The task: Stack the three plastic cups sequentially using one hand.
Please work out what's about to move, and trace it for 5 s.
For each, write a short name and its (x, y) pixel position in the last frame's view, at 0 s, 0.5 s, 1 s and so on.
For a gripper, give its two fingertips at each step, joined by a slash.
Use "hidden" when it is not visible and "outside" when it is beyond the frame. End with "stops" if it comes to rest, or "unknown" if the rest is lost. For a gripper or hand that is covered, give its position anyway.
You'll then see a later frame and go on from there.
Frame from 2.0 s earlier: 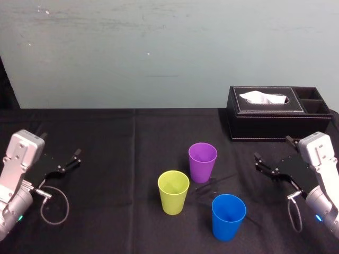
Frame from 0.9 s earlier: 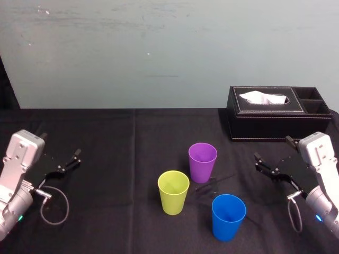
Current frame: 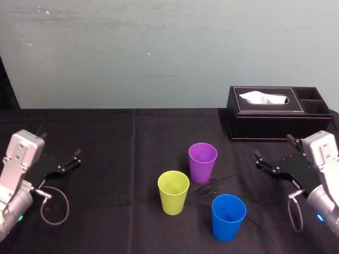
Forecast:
blue plastic cup: (228, 217) (228, 217) (228, 217) (228, 217) (228, 217) (228, 217) (228, 217) (228, 217) (229, 215) (231, 209) (227, 180)
robot's right gripper: (258, 151)/(287, 137) (268, 162)/(297, 149) (264, 209)/(288, 190) (249, 234)/(271, 211) (230, 234)/(252, 210) (220, 231)/(242, 208) (214, 227)/(236, 205) (212, 226)/(234, 205) (214, 223)/(231, 207) (217, 219)/(233, 203) (215, 186)/(231, 171)

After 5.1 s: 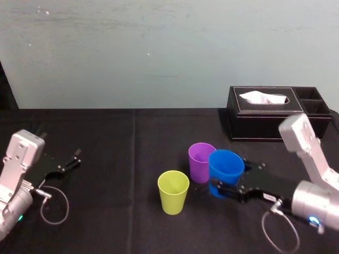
blue plastic cup: (226, 173) (196, 155) (179, 155) (173, 159) (173, 163) (173, 168) (173, 174) (173, 175) (173, 189) stops
robot's right gripper: (211, 178)/(226, 163) (182, 158)/(197, 143) (165, 161)/(180, 145) (161, 166)/(175, 150) (161, 169)/(175, 153) (162, 175)/(175, 159) (162, 180)/(176, 164) (163, 181)/(176, 165) (160, 184)/(180, 161) (161, 162)/(182, 139) (200, 164)/(224, 143)

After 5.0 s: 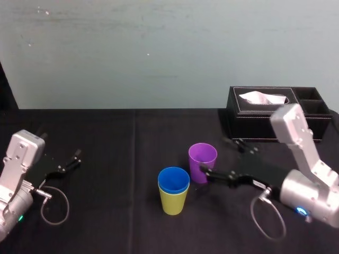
robot's right gripper: (200, 164)/(224, 143) (217, 182)/(240, 166) (206, 178)/(228, 163) (200, 174)/(222, 159) (197, 171)/(219, 157) (194, 169)/(217, 156) (193, 169)/(215, 155) (191, 169)/(213, 156) (189, 168)/(212, 155) stops

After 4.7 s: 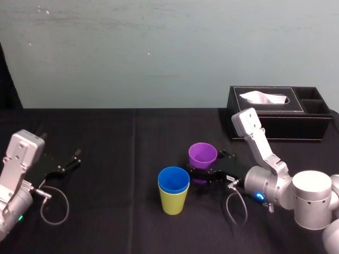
purple plastic cup: (202, 162) (203, 161) (204, 159) (207, 141) (197, 133) (185, 147) (180, 156) (179, 162) (176, 163) (175, 165) (174, 169)
robot's right gripper: (188, 166)/(210, 153) (190, 165)/(208, 155) (192, 163)/(208, 153) (194, 145)/(210, 133) (183, 138)/(199, 124) (171, 154)/(186, 137) (166, 164)/(181, 147) (166, 170)/(181, 152) (164, 170)/(178, 153) (163, 172)/(177, 156) (162, 177)/(176, 160)

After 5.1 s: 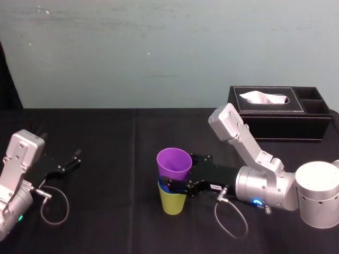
purple plastic cup: (174, 170) (173, 172) (173, 174) (174, 183) stops
robot's right gripper: (162, 178)/(176, 161) (161, 180)/(175, 163) (161, 181)/(175, 164) (159, 185)/(178, 161) (162, 161)/(184, 139) (200, 147)/(227, 135) (210, 166)/(238, 157) stops

